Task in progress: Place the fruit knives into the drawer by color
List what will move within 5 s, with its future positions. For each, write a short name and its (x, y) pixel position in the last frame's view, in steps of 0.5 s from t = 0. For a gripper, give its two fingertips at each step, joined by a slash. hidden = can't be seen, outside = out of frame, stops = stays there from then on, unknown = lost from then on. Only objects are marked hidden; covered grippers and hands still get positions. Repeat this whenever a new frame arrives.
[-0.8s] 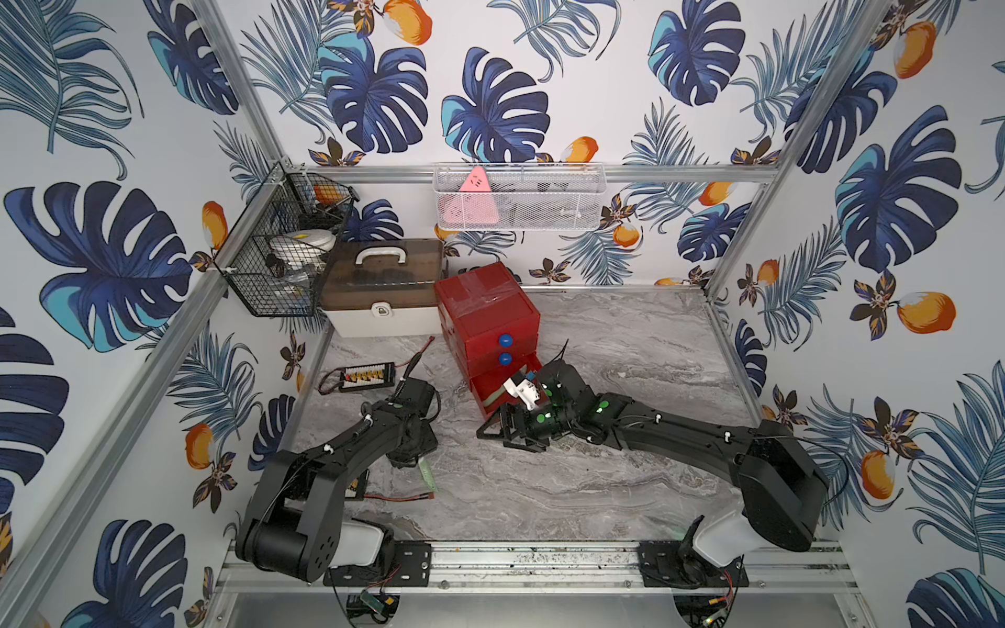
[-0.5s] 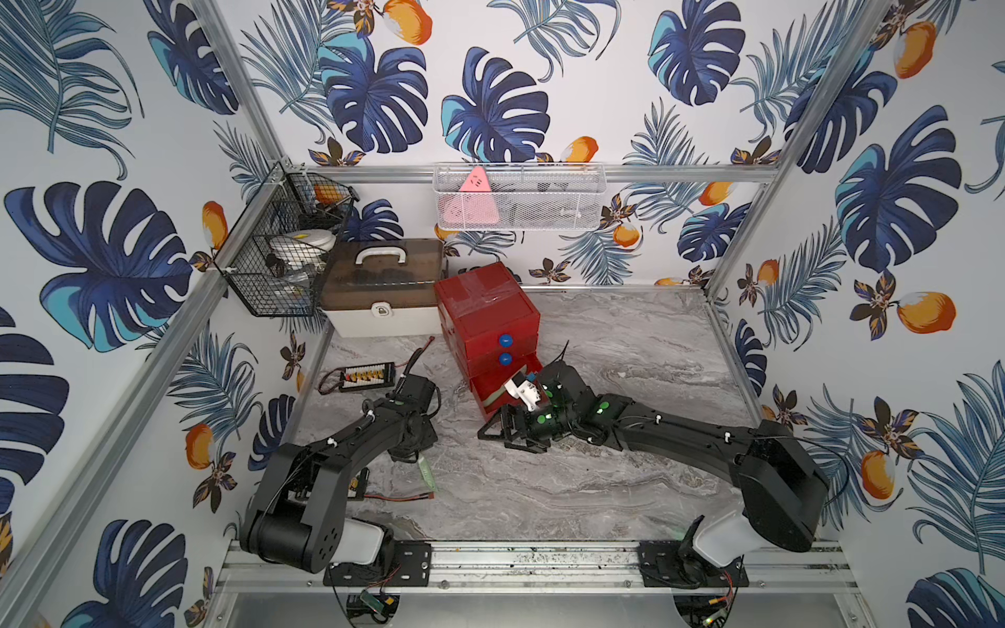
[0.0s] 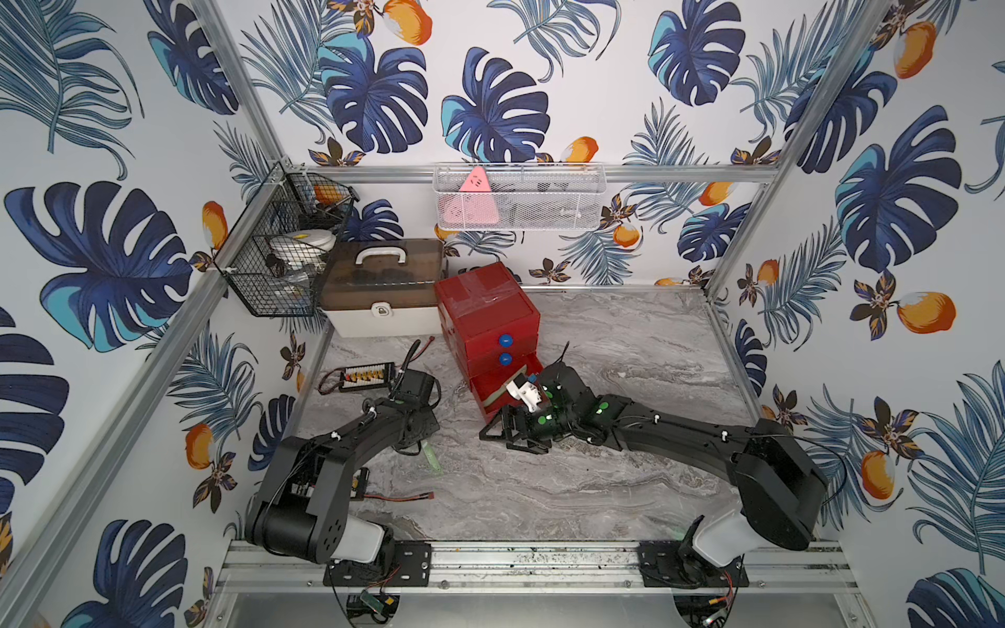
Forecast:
light green fruit knife: (429, 454) (440, 471) (465, 474) (474, 463) hidden hidden hidden (504, 391) (504, 391) hidden hidden
red drawer with blue knob: (510, 388) (510, 388) (512, 389) (512, 389) (512, 389) (512, 389) (512, 389) (512, 389) (512, 389) (498, 366) (480, 375)
robot's left gripper: (418, 436)/(423, 433) (432, 448)/(438, 446) (465, 446)/(472, 446) (490, 431)/(496, 435) (519, 382)/(523, 387) (537, 366)/(541, 371) (522, 349)/(541, 376) (524, 318)/(554, 340) (485, 290)/(487, 290) (480, 295)/(481, 295) (464, 306)/(467, 306)
robot's right gripper: (481, 436)/(506, 446) (496, 434)/(521, 448) (524, 412)/(545, 431) (541, 425)/(562, 448) (560, 431)/(575, 462) (561, 428)/(577, 461) (567, 421)/(581, 456) (557, 421)/(558, 422) (539, 406)/(539, 407) (508, 379)/(508, 380) (493, 364)/(495, 373)

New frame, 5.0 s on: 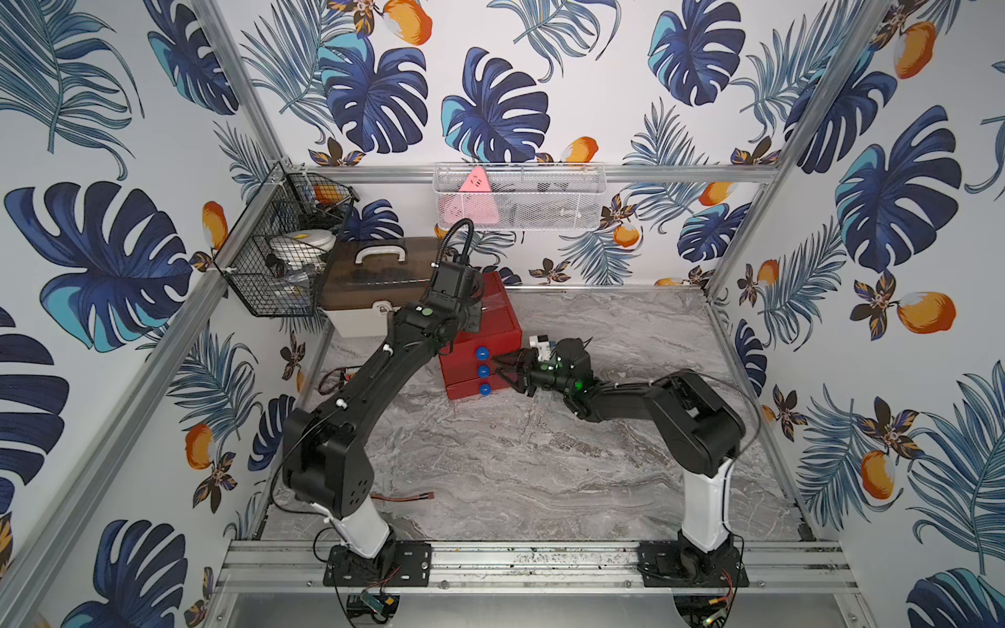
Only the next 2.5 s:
robot's left gripper: (460, 305)/(465, 306) (393, 373)/(435, 378) (408, 378)/(446, 383) (394, 383)/(432, 383) (390, 377)/(428, 375) (391, 377)/(429, 375)
robot's right gripper: (494, 357)/(496, 369) (605, 330)/(635, 347) (660, 379)/(700, 393) (643, 383)/(680, 392) (629, 374)/(665, 378) (629, 374)/(665, 377)

